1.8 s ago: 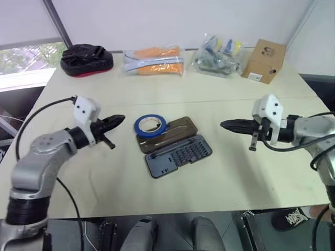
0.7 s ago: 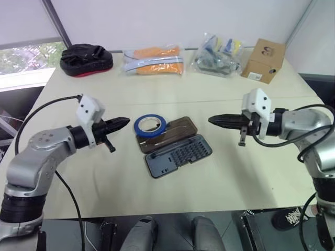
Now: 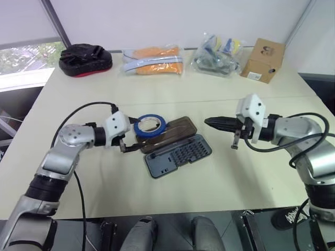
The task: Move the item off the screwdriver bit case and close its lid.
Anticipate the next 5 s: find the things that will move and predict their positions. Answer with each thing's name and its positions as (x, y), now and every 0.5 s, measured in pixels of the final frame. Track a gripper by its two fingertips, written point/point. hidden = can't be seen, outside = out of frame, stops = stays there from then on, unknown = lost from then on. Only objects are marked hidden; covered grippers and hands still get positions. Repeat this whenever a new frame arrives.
blue tape roll: (150, 125) (145, 120) (140, 115) (124, 109) (73, 113) (64, 127) (64, 130) (62, 131) (60, 132) (56, 134) (56, 134)
screwdriver bit case with smoky lid: (173, 147) (171, 143) (170, 140) (169, 137) (170, 137) (170, 137) (169, 137) (169, 138) (166, 138) (164, 137) (167, 136)
left gripper: (141, 120)/(147, 144) (141, 118)/(145, 135) (141, 117)/(144, 125) (128, 112)/(130, 115) (76, 112)/(78, 114) (59, 124)/(75, 129) (92, 112)/(114, 120) (122, 110)/(141, 120) (128, 114)/(146, 127) (128, 113)/(145, 127) (124, 111)/(142, 125)
right gripper: (204, 120)/(204, 122) (205, 120)/(205, 122) (205, 120)/(205, 121) (203, 120)/(203, 121) (196, 120)/(196, 122) (194, 119)/(194, 121) (191, 112)/(191, 114) (185, 102)/(178, 113) (179, 97)/(171, 113) (174, 102)/(171, 112) (176, 109)/(175, 113)

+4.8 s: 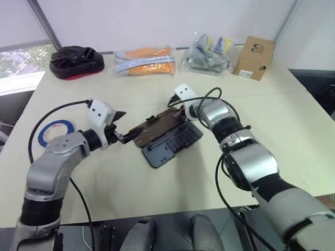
blue tape roll: (56, 134) (57, 133) (58, 133) (62, 131) (66, 129) (69, 128) (69, 128) (64, 130) stops
screwdriver bit case with smoky lid: (165, 137) (170, 135) (173, 134) (176, 141) (179, 147) (185, 153) (192, 158) (192, 160) stops
left gripper: (126, 112)/(144, 128) (121, 108)/(139, 122) (117, 105)/(136, 118) (117, 103)/(136, 117) (118, 102)/(137, 116) (119, 103)/(138, 116) (120, 103)/(139, 117) (121, 104)/(139, 117) (122, 104)/(140, 119) (132, 111)/(146, 124) (147, 122)/(155, 131)
right gripper: (172, 108)/(171, 112) (182, 111)/(182, 115) (190, 114)/(190, 117) (193, 121)/(193, 124) (197, 127)/(197, 130) (202, 133)/(202, 136) (211, 138)/(211, 140) (210, 139)/(210, 142) (212, 134)/(208, 146) (212, 121)/(203, 139) (208, 106)/(196, 124)

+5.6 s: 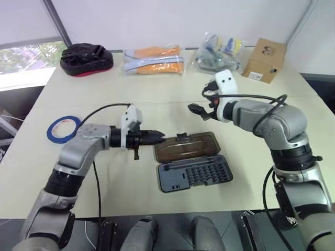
left gripper: (165, 134)/(166, 140) (168, 153)/(168, 155) (169, 179)/(168, 181) (175, 178)/(174, 180) (179, 178)/(178, 179) (179, 177)/(179, 179) (180, 176)/(179, 178) (180, 175)/(180, 177) (180, 173)/(179, 175) stops
right gripper: (204, 88)/(187, 106) (205, 98)/(188, 113) (207, 107)/(191, 120) (208, 113)/(196, 128) (208, 119)/(199, 134) (204, 121)/(196, 138) (199, 124)/(193, 138) (196, 129)/(191, 137) (195, 131)/(193, 138) stops

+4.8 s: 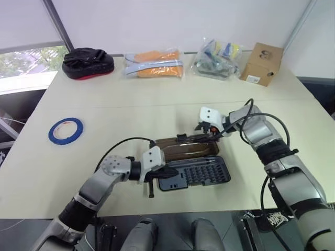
screwdriver bit case with smoky lid: (191, 162) (191, 162) (188, 160) (184, 158) (184, 156) (185, 158) (185, 161) (185, 163) (185, 164) (186, 171) (188, 176)
left gripper: (179, 172)/(178, 174) (179, 172)/(178, 174) (169, 150)/(169, 152) (159, 129)/(159, 130) (136, 123)/(136, 124) (146, 130)/(146, 132) (161, 135)/(161, 137) (165, 136)/(165, 139) (165, 145)/(165, 147) (169, 155)/(169, 157) (169, 172)/(168, 174)
right gripper: (194, 130)/(192, 141) (193, 135)/(193, 138) (191, 135)/(191, 138) (188, 135)/(188, 138) (191, 129)/(192, 139) (191, 127)/(194, 144) (192, 126)/(195, 147) (197, 116)/(198, 141) (213, 77)/(203, 102) (216, 71)/(203, 95) (205, 108)/(197, 127)

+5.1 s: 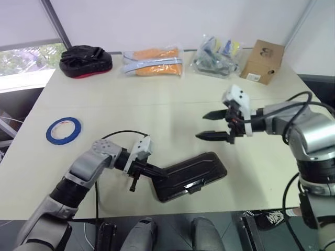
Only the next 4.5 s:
screwdriver bit case with smoky lid: (189, 177) (189, 177) (188, 176) (187, 175) (187, 174) (188, 173) (186, 169) (183, 166) (181, 163) (180, 161)
left gripper: (169, 175)/(168, 177) (179, 167)/(178, 169) (180, 163)/(179, 165) (180, 158)/(179, 159) (179, 155)/(179, 157) (184, 157)/(184, 159) (181, 154)/(181, 156) (173, 142)/(172, 144) (160, 123)/(160, 125) (144, 111)/(144, 113)
right gripper: (202, 117)/(195, 135) (202, 161)/(208, 186) (198, 173)/(201, 192) (192, 182)/(194, 194) (189, 188)/(190, 192) (192, 184)/(193, 187) (188, 178)/(188, 181) (192, 169)/(193, 171) (202, 157)/(203, 159) (210, 142)/(210, 144)

